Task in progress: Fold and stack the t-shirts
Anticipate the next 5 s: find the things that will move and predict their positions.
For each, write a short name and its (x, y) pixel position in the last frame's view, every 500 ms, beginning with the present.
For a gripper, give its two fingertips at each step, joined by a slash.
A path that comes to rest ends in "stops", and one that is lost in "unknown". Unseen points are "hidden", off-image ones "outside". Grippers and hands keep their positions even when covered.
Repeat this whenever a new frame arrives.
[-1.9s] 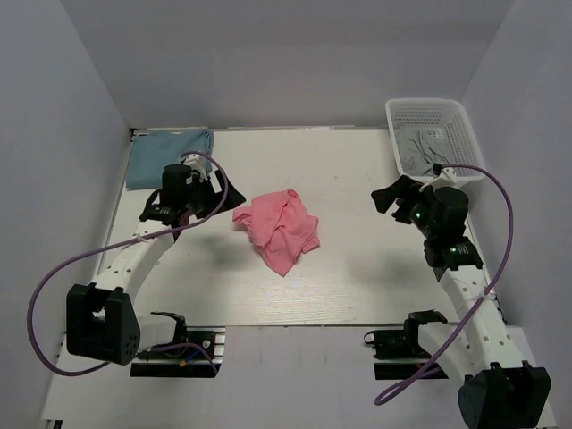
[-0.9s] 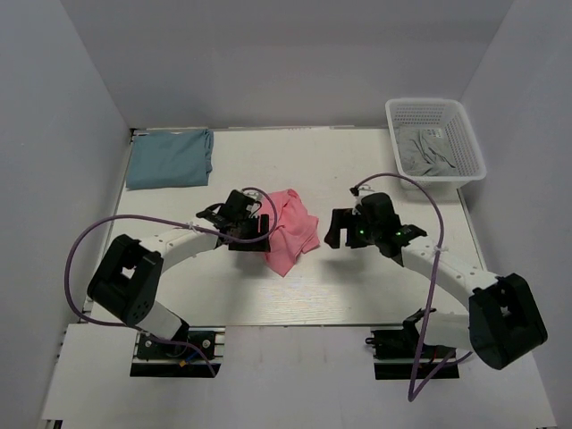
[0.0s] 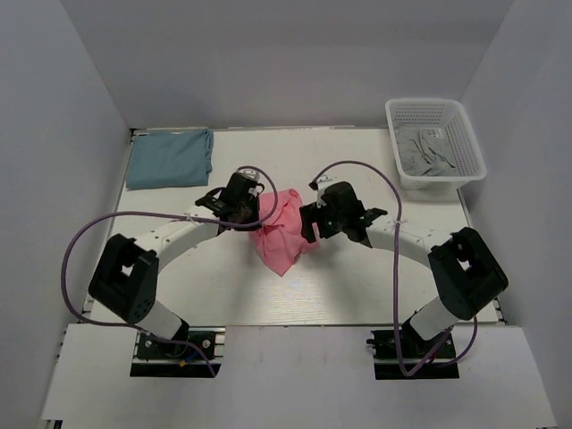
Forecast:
pink t-shirt: (281, 229) (282, 228) (282, 228) (293, 203) (291, 212) (290, 234) (291, 245) (290, 245) (290, 245) (289, 241) (285, 225)
robot's left gripper: (259, 226)/(259, 226) (256, 216)/(256, 216) (251, 201)/(251, 201) (200, 154)/(200, 154) (141, 155)/(141, 155) (215, 167)/(215, 167) (222, 201)/(222, 201) (225, 198)/(225, 198) (224, 200)/(224, 200) (221, 197)/(221, 197) (196, 158)/(196, 158)
robot's right gripper: (302, 233)/(322, 224) (301, 227)/(310, 222) (311, 223)/(311, 223) (377, 173)/(377, 173) (436, 160)/(436, 160) (371, 187)/(371, 187) (350, 201)/(374, 201) (349, 233)/(376, 235) (348, 234)/(363, 234) (355, 229)/(355, 229) (391, 176)/(391, 176)

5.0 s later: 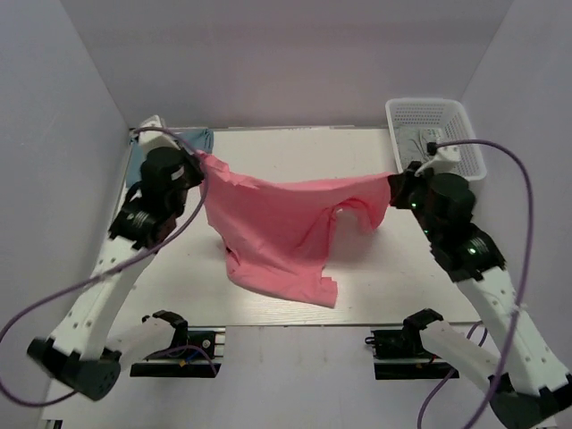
pink t-shirt: (285, 225) (290, 213) (290, 254) (286, 264) (288, 252) (288, 252) (289, 261) stops
robot's left gripper: (196, 158)/(196, 158) (80, 126)/(80, 126) (116, 124)/(116, 124) (228, 158)/(228, 158) (232, 174)/(232, 174) (224, 184)/(224, 184) (223, 224)/(223, 224) (220, 263)/(226, 260) (206, 241)/(231, 226) (212, 220)/(231, 212) (219, 223)/(221, 222)
robot's right gripper: (391, 176)/(391, 176) (464, 173)/(464, 173) (453, 165)/(453, 165) (375, 183)/(375, 183) (367, 189)/(367, 189) (369, 186)/(369, 186) (375, 205)/(375, 205) (379, 225)/(383, 225) (371, 217)/(399, 222) (357, 217)/(382, 221) (353, 219)/(378, 224)

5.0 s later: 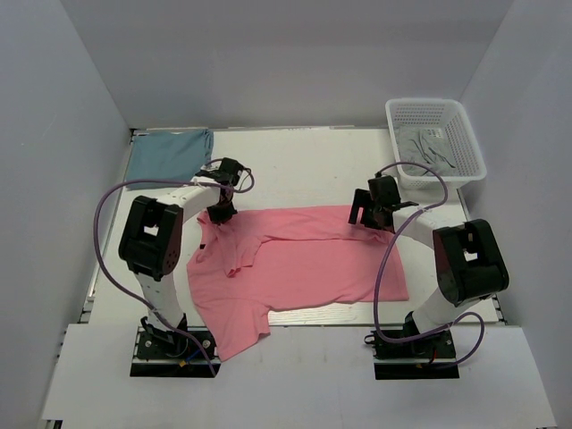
pink t-shirt: (290, 265) (290, 264) (292, 265) (292, 265) (292, 265) (292, 265) (293, 265) (294, 264) (294, 263) (292, 258) (294, 250)
robot's left gripper: (219, 223)/(220, 223) (204, 216)/(204, 216) (182, 217)/(192, 212) (203, 208)/(210, 205) (209, 213)/(209, 213) (208, 212)/(208, 212) (201, 200)/(201, 200) (202, 218)/(214, 212) (208, 214)/(208, 214) (202, 203)/(202, 203) (196, 196)/(200, 193)
robot's right gripper: (353, 219)/(378, 224) (359, 217)/(384, 224) (364, 216)/(389, 224) (367, 206)/(393, 214) (373, 203)/(398, 210) (375, 204)/(391, 209) (388, 204)/(388, 204) (391, 201)/(391, 201) (393, 202)/(393, 202) (397, 201)/(397, 201) (402, 197)/(402, 197)

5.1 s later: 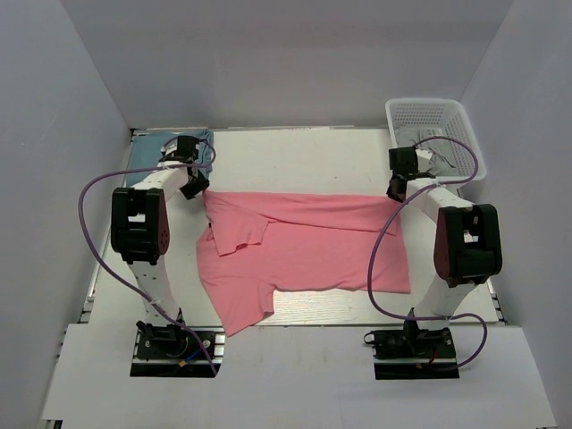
pink t-shirt: (295, 248) (295, 248) (295, 246) (295, 233) (293, 228) (293, 227) stops
robot's left gripper: (193, 197)/(202, 191) (191, 192)/(214, 178) (217, 214)/(238, 202) (223, 192)/(243, 180) (206, 188)/(229, 175) (205, 259)/(228, 242) (213, 308)/(237, 291) (221, 299)/(236, 288) (229, 287)/(229, 287) (233, 269)/(233, 269) (233, 259)/(233, 259)
robot's right gripper: (401, 196)/(403, 197) (387, 188)/(411, 197) (367, 207)/(391, 217) (362, 194)/(385, 203) (365, 185)/(390, 193) (366, 219)/(388, 229) (361, 220)/(383, 228) (361, 221)/(383, 228) (364, 230)/(387, 239) (378, 255)/(403, 269) (384, 264)/(403, 277)

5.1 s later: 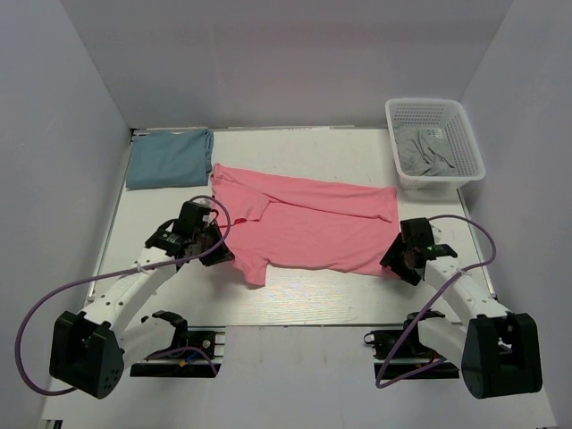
pink t-shirt: (297, 224) (297, 222) (297, 217) (297, 211) (296, 208) stops
robot's left gripper: (234, 257)/(234, 257) (234, 246)/(234, 246) (236, 220)/(236, 220) (230, 186)/(230, 186) (229, 176)/(229, 176) (216, 162)/(238, 148) (213, 200)/(237, 187) (218, 214)/(241, 202) (214, 214)/(237, 202) (212, 211)/(236, 199) (244, 207)/(270, 202)
robot's right gripper: (385, 265)/(402, 276) (392, 268)/(392, 268) (392, 242)/(392, 242) (396, 220)/(396, 220) (399, 213)/(399, 213) (389, 194)/(410, 207) (366, 202)/(389, 214) (354, 211)/(377, 222) (358, 187)/(378, 201) (365, 187)/(387, 200) (357, 206)/(381, 217)

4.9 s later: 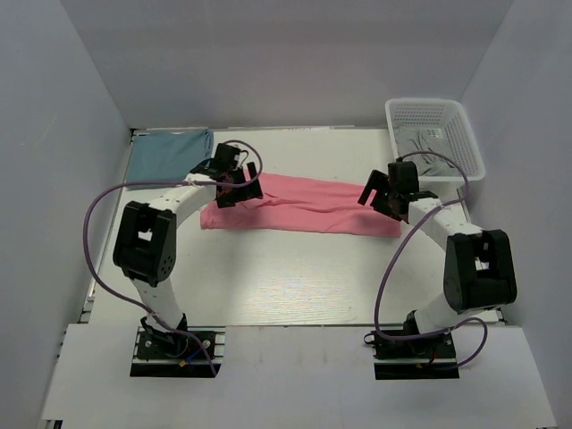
robot's left gripper: (237, 204)/(262, 197) (235, 199)/(262, 202) (235, 197)/(260, 201) (246, 202)/(265, 205) (252, 203)/(258, 204) (253, 208)/(253, 208) (254, 189)/(254, 189) (239, 199)/(265, 204) (240, 203)/(264, 206) (250, 209)/(258, 210) (252, 198)/(254, 199)
robot's right gripper: (360, 200)/(383, 210) (352, 213)/(374, 223) stops

